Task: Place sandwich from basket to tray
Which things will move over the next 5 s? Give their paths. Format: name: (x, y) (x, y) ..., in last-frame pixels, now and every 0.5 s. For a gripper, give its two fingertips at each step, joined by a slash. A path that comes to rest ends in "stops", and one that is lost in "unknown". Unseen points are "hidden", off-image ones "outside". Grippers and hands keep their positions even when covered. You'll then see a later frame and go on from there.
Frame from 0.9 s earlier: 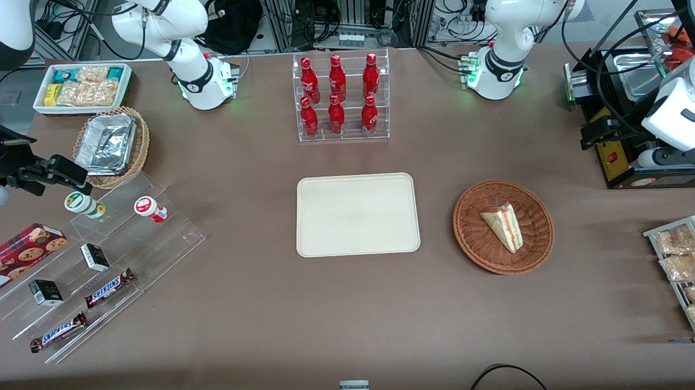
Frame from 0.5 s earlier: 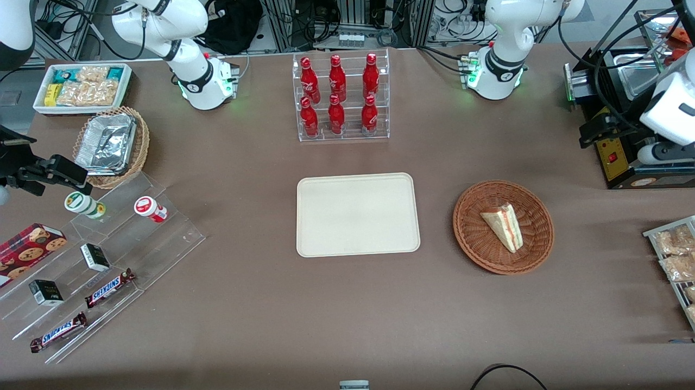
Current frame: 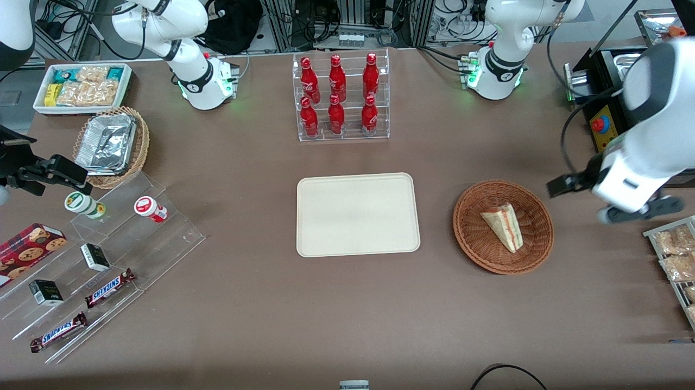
wrapped triangular sandwich: (503, 226) (503, 226) (503, 226) (503, 226) (521, 223) (471, 219) (416, 219) (372, 219) (362, 217) stops
gripper: (552, 194)/(591, 186) (510, 224)/(536, 206) (500, 220)/(521, 201) (491, 223)/(510, 207) (517, 215)/(523, 210) (477, 203)/(482, 201) (397, 202)/(402, 201) (370, 201)/(375, 201) (360, 199)/(365, 199) (357, 203)/(361, 202) (351, 206)/(367, 203)

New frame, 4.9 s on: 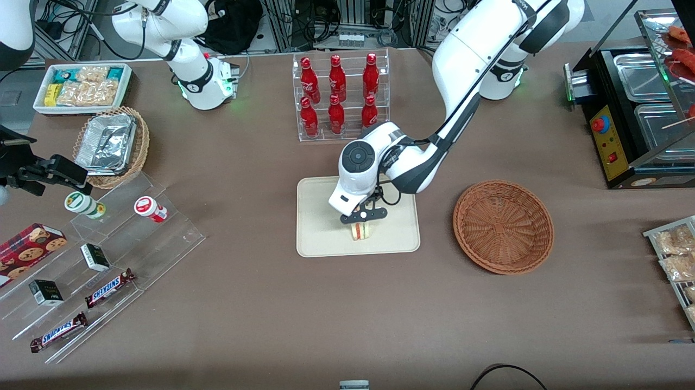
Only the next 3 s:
gripper: (352, 205)/(366, 203) (350, 206)/(381, 197) (426, 197)/(459, 178) (524, 154)/(565, 141) (581, 133)/(626, 129) (585, 148)/(632, 147) (593, 151)/(640, 151)

